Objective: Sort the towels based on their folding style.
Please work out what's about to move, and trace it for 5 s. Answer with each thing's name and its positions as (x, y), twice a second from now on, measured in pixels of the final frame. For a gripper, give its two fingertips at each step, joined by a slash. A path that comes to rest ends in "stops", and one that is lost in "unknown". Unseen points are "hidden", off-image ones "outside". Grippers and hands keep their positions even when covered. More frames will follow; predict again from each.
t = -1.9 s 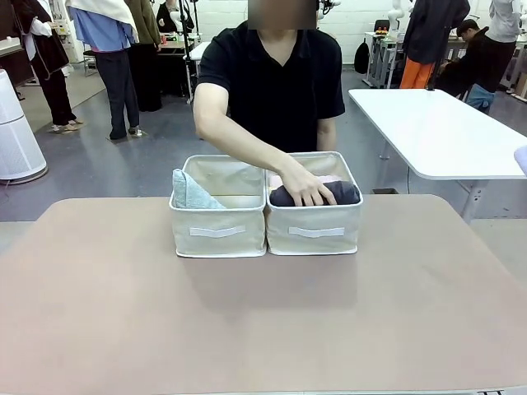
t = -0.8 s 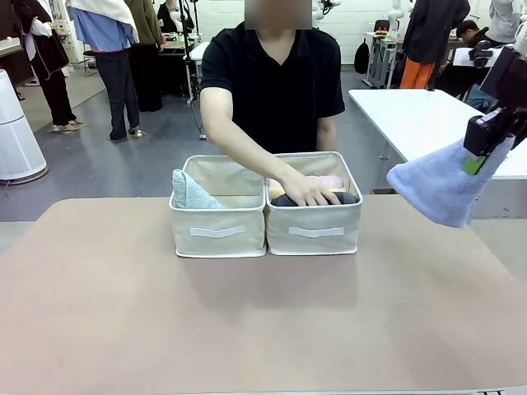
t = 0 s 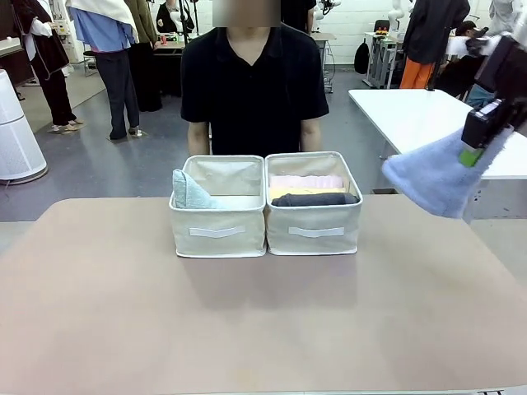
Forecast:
blue triangle-folded towel: (445, 173) (312, 142) (269, 139) (263, 138) (256, 144) (245, 150) (234, 156) (233, 165) (235, 178) (238, 189) (240, 196)
robot's right gripper: (473, 161)/(466, 163) (339, 121)/(336, 127) (288, 118)/(286, 123) (287, 118)/(285, 123) (274, 126)/(272, 132) (257, 129)/(256, 134) (254, 134)/(253, 138) (253, 144)/(252, 148) (253, 158)/(252, 162) (257, 172)/(256, 176) (257, 180)/(256, 186)

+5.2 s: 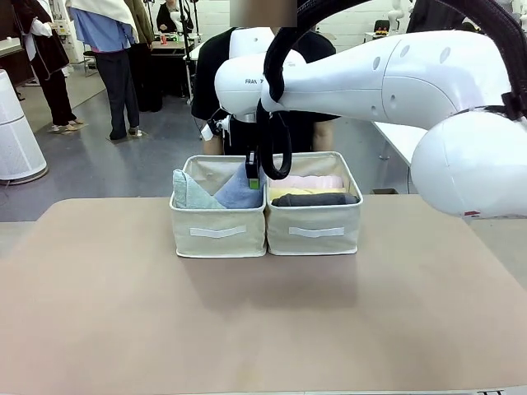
robot's right gripper: (258, 174)/(255, 190) (258, 174)/(256, 188) (259, 170)/(255, 188) (252, 156)/(249, 175) (262, 133)/(257, 154) (339, 129)/(322, 153) (389, 131)/(369, 159) (390, 127)/(370, 154) (407, 125)/(398, 149) outside outside

